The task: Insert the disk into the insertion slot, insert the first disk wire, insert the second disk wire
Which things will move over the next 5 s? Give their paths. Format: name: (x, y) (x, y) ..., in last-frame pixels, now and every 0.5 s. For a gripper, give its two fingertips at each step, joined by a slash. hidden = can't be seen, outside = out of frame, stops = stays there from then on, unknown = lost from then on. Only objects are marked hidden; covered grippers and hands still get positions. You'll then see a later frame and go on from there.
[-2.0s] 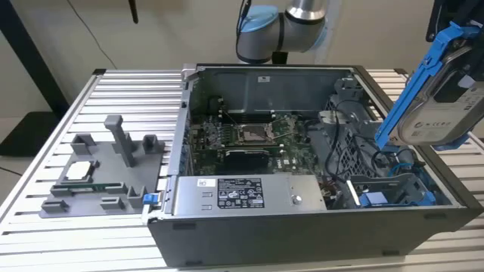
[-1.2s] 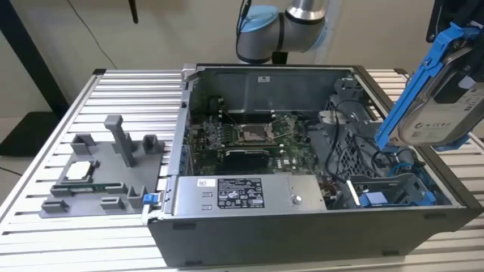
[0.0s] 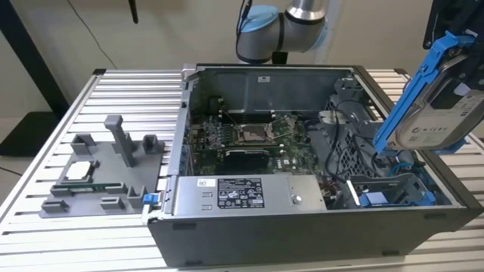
hard disk in blue caddy: (449, 98) (449, 99) (448, 100) (446, 103) (444, 105) (442, 108) (441, 111) (439, 113) (437, 116) (435, 119) (434, 121)
gripper: (432, 100)/(432, 100) (432, 100)/(432, 100) (431, 102)/(431, 102) (430, 104)/(430, 104) (428, 106)/(428, 106) (426, 108)/(426, 108) (425, 111)/(425, 111) (423, 113)/(423, 113) (421, 116)/(421, 116) (420, 118)/(420, 118) (418, 120)/(418, 120)

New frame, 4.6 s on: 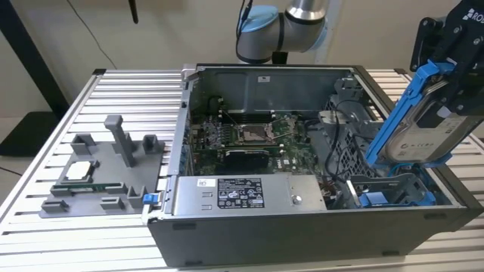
hard disk in blue caddy: (435, 119) (433, 122) (431, 124) (429, 127) (426, 131) (424, 134) (421, 138) (417, 142) (415, 146) (414, 148) (413, 150)
gripper: (419, 118)/(419, 118) (418, 121)/(418, 121) (416, 123)/(416, 123) (414, 127)/(414, 127) (411, 130)/(411, 130) (410, 134)/(410, 134) (407, 138)/(407, 138) (403, 143)/(403, 143) (402, 147)/(402, 147) (402, 150)/(402, 150) (400, 153)/(400, 153)

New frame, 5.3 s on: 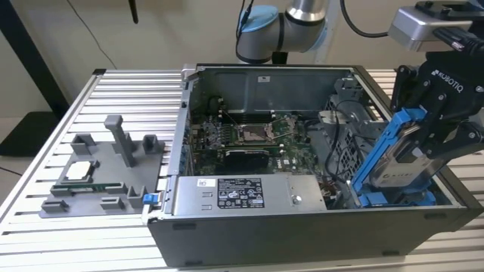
hard disk in blue caddy: (411, 152) (409, 155) (407, 158) (405, 161) (403, 162) (402, 164) (390, 183) (380, 196) stops
gripper: (399, 154)/(399, 154) (396, 154)/(396, 154) (393, 157)/(393, 157) (390, 160)/(390, 160) (387, 162)/(387, 162) (387, 162)/(387, 162) (378, 134)/(408, 182) (379, 133)/(409, 181) (381, 128)/(413, 176) (381, 124)/(413, 171) (384, 121)/(415, 168)

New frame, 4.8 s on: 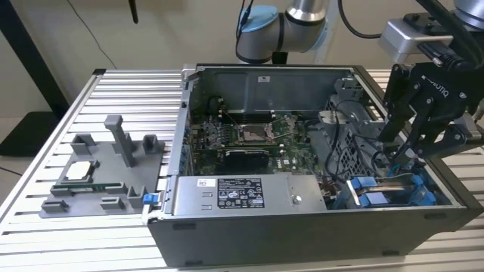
gripper: (383, 122)/(413, 169) (384, 120)/(415, 166) (381, 120)/(411, 164) (380, 121)/(410, 165) (379, 121)/(411, 165) (379, 120)/(411, 164) (379, 119)/(412, 163) (379, 120)/(412, 163) (379, 120)/(412, 163) (391, 145)/(391, 145) (391, 145)/(391, 145)

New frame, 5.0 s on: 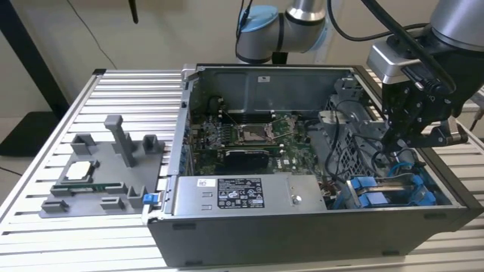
black disk cable: (372, 141) (372, 141) (373, 140) (374, 140) (375, 141) (376, 143) (377, 145) (377, 147) stops
gripper: (391, 145)/(391, 145) (391, 145)/(391, 145) (391, 145)/(391, 145) (394, 146)/(394, 146) (397, 148)/(397, 148) (398, 152)/(398, 152) (399, 156)/(399, 156) (402, 160)/(402, 160) (403, 164)/(403, 164) (404, 166)/(404, 166) (407, 167)/(407, 167)

